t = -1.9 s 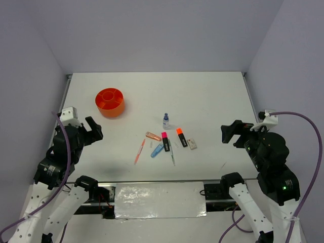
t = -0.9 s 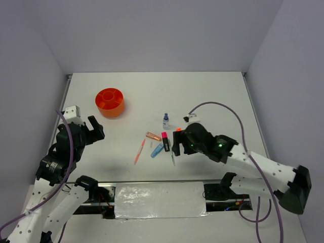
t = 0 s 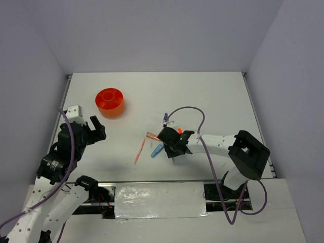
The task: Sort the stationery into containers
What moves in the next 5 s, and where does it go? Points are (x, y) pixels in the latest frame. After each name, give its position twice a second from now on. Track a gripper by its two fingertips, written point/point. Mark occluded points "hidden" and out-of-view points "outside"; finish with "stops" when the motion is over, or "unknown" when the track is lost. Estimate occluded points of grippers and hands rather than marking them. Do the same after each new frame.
thin green pen: (172, 152) (172, 152) (172, 151) (180, 136) (195, 139) (196, 143) (195, 144) (194, 145) (194, 146) (185, 149) (170, 152)
clear pen cap: (151, 145) (151, 145) (151, 145) (151, 145) hidden hidden hidden hidden hidden hidden (152, 120)
robot's left gripper: (85, 130)/(104, 126) (86, 130)/(105, 126) (86, 130)/(106, 126) (104, 128)/(122, 125) (143, 140)/(155, 141) (147, 142)/(157, 143) (145, 143)/(155, 144) (146, 145)/(154, 145) (150, 144)/(152, 144) (149, 140)/(151, 140) (150, 121)/(152, 121)
robot's right gripper: (170, 154)/(177, 152) (170, 152)/(174, 150) (171, 150)/(172, 150) (177, 135)/(178, 134) (195, 139)/(196, 139) (195, 142)/(196, 142) (194, 143)/(196, 142) (193, 143)/(195, 143) (193, 145)/(194, 144) (189, 147)/(190, 147) (168, 154)/(169, 154)

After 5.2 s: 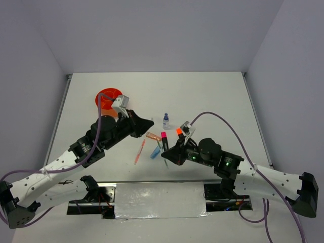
thin green pen: (163, 153) (160, 148) (160, 148) (160, 147) (159, 146) (158, 146) (156, 144) (156, 144) (156, 142) (155, 139) (155, 138)
robot's right gripper: (162, 153)/(162, 153) (159, 148)/(159, 148) (159, 147)/(159, 147) (159, 146)/(160, 145) (158, 147)/(159, 146) (158, 146)/(158, 145) (155, 144)/(156, 143) (155, 145)/(156, 144) (155, 143)/(156, 143) (155, 139)/(156, 139) (154, 135)/(155, 134)

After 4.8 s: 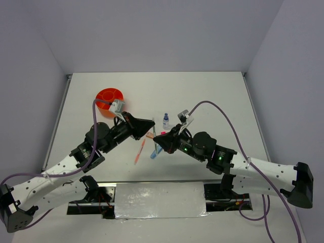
thin green pen: (155, 138) (154, 138) (152, 137) (152, 138) (150, 139) (149, 140) (148, 138) (150, 138) stops
clear pen cap: (153, 121) (152, 122) (148, 123) (149, 123) (148, 125) (147, 127) (146, 125) (148, 125) (150, 124) (150, 124) hidden
robot's left gripper: (153, 122)/(154, 122) (153, 123)/(154, 124) (151, 125)/(154, 128) (153, 128)/(154, 128) (153, 132)/(154, 132) (152, 132)/(152, 132) (150, 129)/(150, 130) (153, 130)/(153, 131) (152, 128)/(154, 132) (146, 118)/(153, 127) (148, 115)/(155, 122)
robot's right gripper: (154, 137)/(155, 136) (153, 137)/(153, 136) (151, 138)/(152, 137) (151, 138)/(152, 137) (147, 139)/(151, 132) (144, 141)/(149, 133) (148, 145)/(153, 136) (143, 144)/(147, 139) (144, 140)/(145, 138) stops

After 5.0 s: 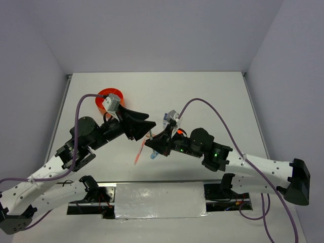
thin green pen: (152, 138) (152, 138) (152, 138) (152, 137) (152, 137) (153, 132) (156, 125) (160, 124) (159, 127) (156, 130) (155, 132)
clear pen cap: hidden (150, 124) (150, 124) (150, 124) hidden hidden hidden (159, 108) (157, 113) (154, 117) (152, 119)
robot's left gripper: (148, 115)/(155, 122) (153, 123)/(156, 125) (154, 123)/(155, 125) (150, 120)/(154, 125) (152, 121)/(153, 122) (154, 118)/(154, 118) (154, 111)/(154, 111) (156, 111)/(159, 114) (153, 119)/(160, 125) (155, 121)/(160, 127) (155, 121)/(160, 127)
robot's right gripper: (145, 142)/(146, 141) (145, 140)/(146, 139) (146, 140)/(146, 139) (145, 140)/(146, 139) (145, 141)/(146, 140) (146, 134)/(147, 133) (148, 127)/(149, 125) (151, 126)/(151, 125) (152, 129)/(153, 128) (147, 134)/(148, 132) (146, 136)/(146, 135)

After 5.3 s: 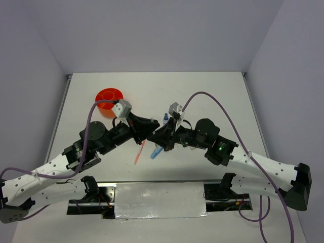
thin green pen: (154, 134) (147, 120) (118, 96) (104, 88) (106, 91) stops
clear pen cap: (152, 121) (144, 107) hidden hidden hidden (104, 86) stops
thin orange pen: (140, 151) (140, 151) (140, 151) (140, 151) (140, 151) (140, 151) (140, 151) (140, 151) (139, 151) (138, 151) (130, 147)
robot's left gripper: (158, 122)/(159, 124) (149, 109)/(151, 109) (101, 73)/(104, 72) (97, 71)/(99, 70) (98, 80)/(101, 79) (88, 80)/(104, 71) (129, 114)/(146, 114) (133, 141)/(148, 144) (132, 149)/(142, 151) (137, 150)/(139, 151) (134, 148)/(134, 149)
robot's right gripper: (147, 137)/(148, 135) (156, 143)/(165, 128) (168, 150)/(177, 136) (165, 152)/(174, 138) (164, 153)/(173, 139) (164, 149)/(175, 137) (176, 136)/(192, 131) (174, 143)/(190, 137) (173, 146)/(189, 140) (172, 148)/(187, 141) (174, 141)/(185, 137)

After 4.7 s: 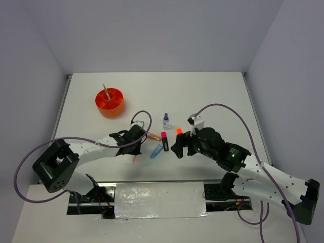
thin orange pen: (137, 150) (126, 146) (115, 141) (116, 143) (116, 143) (134, 142) (155, 145) (164, 147) stops
clear pen cap: hidden hidden (177, 145) (177, 145) (177, 145) (177, 129) (179, 122) (177, 122) (172, 126) (170, 127) (170, 126)
robot's left gripper: (137, 151)/(137, 151) (133, 139)/(134, 139) (115, 140)/(116, 140) (118, 142)/(118, 142) (117, 142)/(118, 142) (125, 140)/(126, 141) (157, 148)/(157, 148) (164, 147)/(164, 148) stops
robot's right gripper: (171, 146)/(186, 140) (174, 140)/(181, 137) (173, 141)/(179, 138) (175, 144)/(179, 142) (176, 143)/(177, 143) (177, 129)/(178, 129) (179, 120)/(179, 119) (176, 121)/(176, 121) (171, 126)/(171, 125) (169, 127)/(170, 126) (171, 122)/(171, 121)

